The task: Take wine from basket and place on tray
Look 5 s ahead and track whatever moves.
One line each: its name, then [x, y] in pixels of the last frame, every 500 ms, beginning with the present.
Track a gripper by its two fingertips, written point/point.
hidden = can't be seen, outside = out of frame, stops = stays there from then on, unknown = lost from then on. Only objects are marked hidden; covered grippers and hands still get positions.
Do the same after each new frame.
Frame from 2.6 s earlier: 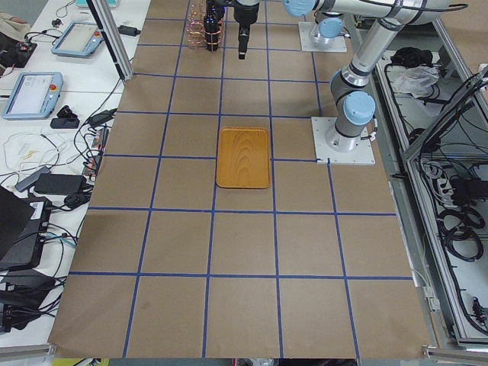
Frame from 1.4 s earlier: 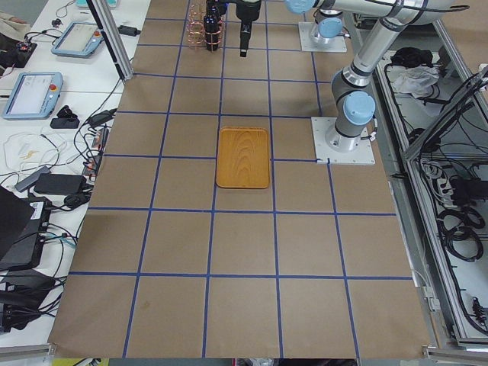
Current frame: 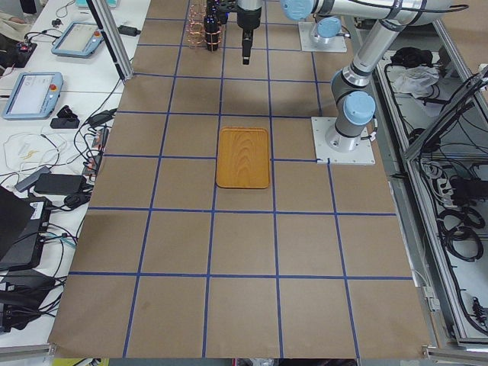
dark wine bottle: [214, 22] [214, 22] [214, 22] [214, 20] [214, 19] [214, 11] [215, 4] [222, 13] [232, 26] [238, 40] [240, 54]
robot's right gripper: outside outside outside outside outside outside outside outside outside [242, 26]/[242, 21] [244, 48]/[244, 43]

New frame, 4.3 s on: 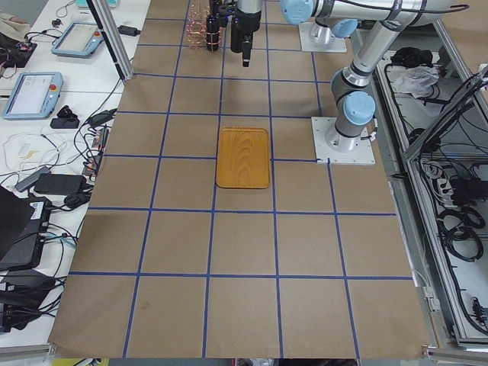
dark wine bottle: [237, 34] [239, 47] [241, 61] [242, 72] stops
robot's left gripper: [246, 67]/[247, 52] [246, 67]/[247, 52] [246, 67]/[247, 53] [245, 67]/[247, 53] [245, 68]/[247, 53] [245, 68]/[247, 54] [245, 68]/[247, 54] [245, 68]/[246, 54] [243, 51]/[246, 36] [237, 37]/[240, 24] [235, 48]/[239, 35]
robot's right gripper: [240, 12]/[241, 8] [243, 38]/[243, 34] [246, 53]/[246, 48] [247, 56]/[246, 51] [244, 50]/[243, 37] [236, 18]/[236, 5] outside outside stops

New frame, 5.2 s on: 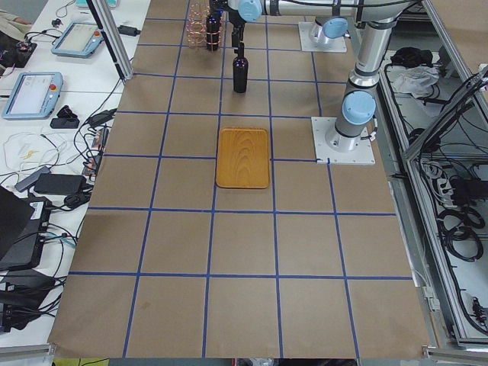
dark wine bottle: [240, 72] [240, 72] [240, 72] [239, 71] [238, 70] [233, 75] [225, 87] [220, 99] [227, 114] [235, 128] [239, 139]
robot's left gripper: [238, 54]/[241, 42] [239, 56]/[242, 45] [239, 56]/[242, 47] [240, 56]/[242, 49] [239, 56]/[241, 51] [233, 46]/[235, 41] [222, 51]/[224, 47] [216, 80]/[218, 75] [227, 116]/[229, 110] [234, 121]/[236, 114] [235, 124]/[237, 118]

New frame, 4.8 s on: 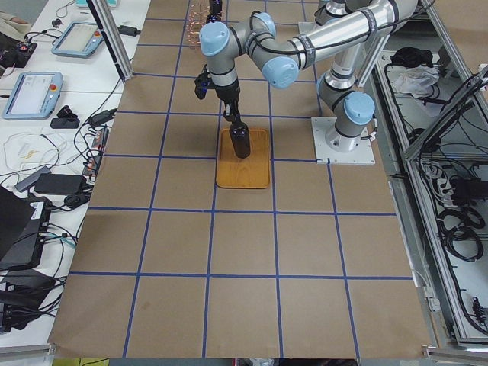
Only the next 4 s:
robot's left gripper: [236, 123]/[237, 116] [235, 125]/[236, 119] [234, 126]/[235, 119] [236, 128]/[237, 121] [239, 128]/[240, 114] [247, 109]/[244, 92] [239, 71]/[236, 56] [237, 48]/[236, 35] [237, 44]/[237, 31]

